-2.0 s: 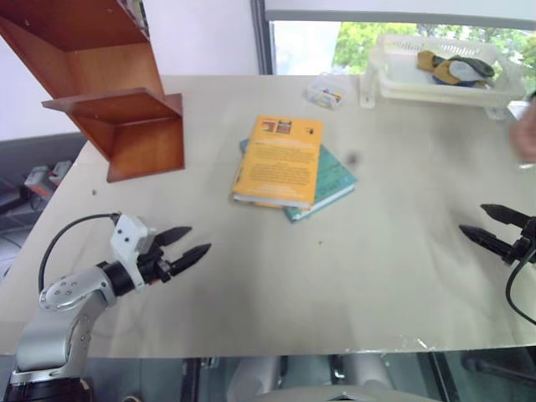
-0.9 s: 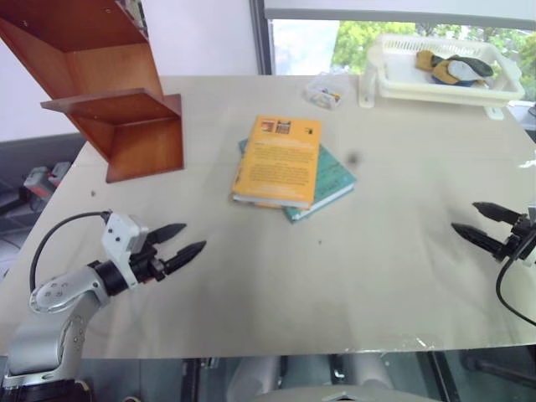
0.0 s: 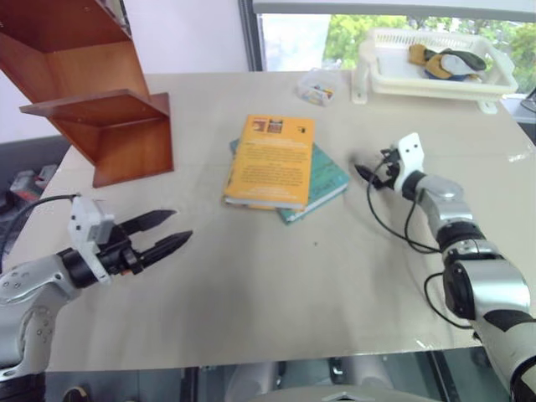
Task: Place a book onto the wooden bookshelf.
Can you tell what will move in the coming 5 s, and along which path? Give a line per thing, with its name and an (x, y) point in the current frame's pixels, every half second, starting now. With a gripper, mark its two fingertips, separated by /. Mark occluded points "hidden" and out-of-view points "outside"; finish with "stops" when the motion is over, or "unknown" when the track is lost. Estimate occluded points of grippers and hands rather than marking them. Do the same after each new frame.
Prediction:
yellow book: (271, 161) (259, 164) (252, 170) (246, 174) (243, 175) (249, 162) (252, 169) (256, 167) (256, 166) (258, 165) (271, 194)
teal book: (289, 168) (280, 173) (272, 179) (266, 183) (264, 184) (269, 182) stops
left gripper: (177, 211)/(193, 231) (156, 243)/(173, 269) (155, 230)/(171, 255) (150, 207)/(167, 227) (160, 162)/(158, 170) (213, 178)/(207, 184) (209, 185)/(202, 195) (207, 199)/(205, 206) (213, 192)/(209, 200) (231, 187)/(223, 195) (235, 217)/(228, 224)
right gripper: (374, 160)/(354, 165) (345, 165)/(327, 172) (339, 165)/(321, 180) (352, 162)/(335, 185) (391, 168)/(374, 200) (405, 172)/(390, 209) (408, 174)/(394, 211) (408, 176)/(396, 214) (404, 188)/(399, 228) (400, 208)/(405, 253) (401, 208)/(403, 252)

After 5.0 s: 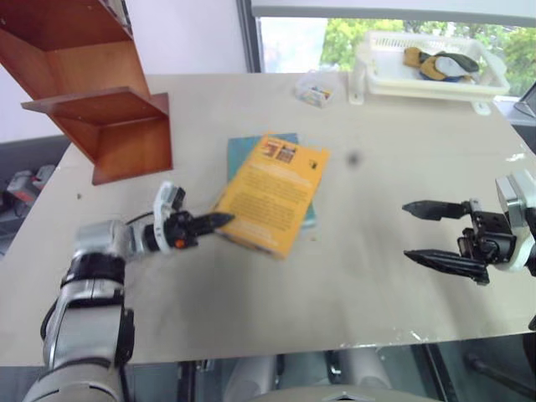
yellow book: (271, 194) (284, 199) (275, 206) (277, 206) (277, 206) (281, 187) (285, 167) (293, 115) (300, 30) (166, 25) (90, 66)
teal book: (269, 181) (275, 180) (276, 180) (278, 180) (278, 180) (279, 177) (279, 174) (284, 172) (283, 173) (281, 173) (278, 173)
left gripper: (235, 217)/(228, 224) (259, 229)/(250, 238) (256, 240)/(249, 250) (245, 258)/(244, 267) (243, 219)/(237, 238) (253, 204)/(246, 219) (263, 189)/(256, 199) (274, 147)/(266, 153) (260, 64)/(254, 57) (161, 35)/(159, 17) (84, 76)/(82, 59)
right gripper: (401, 208)/(403, 252) (400, 206)/(403, 251) (402, 209)/(404, 255) (399, 208)/(399, 252) (398, 204)/(396, 248) (398, 203)/(396, 247) (398, 202)/(395, 245) (407, 188)/(407, 232) (456, 138)/(466, 176) (472, 118)/(490, 152) (471, 117)/(491, 154)

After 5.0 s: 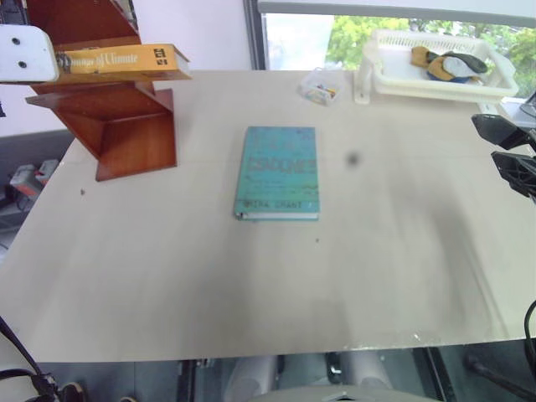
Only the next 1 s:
yellow book: (90, 66) (82, 72) (82, 77)
left gripper: (84, 76)/(82, 59) (75, 85)/(73, 64) (50, 100)/(44, 59)

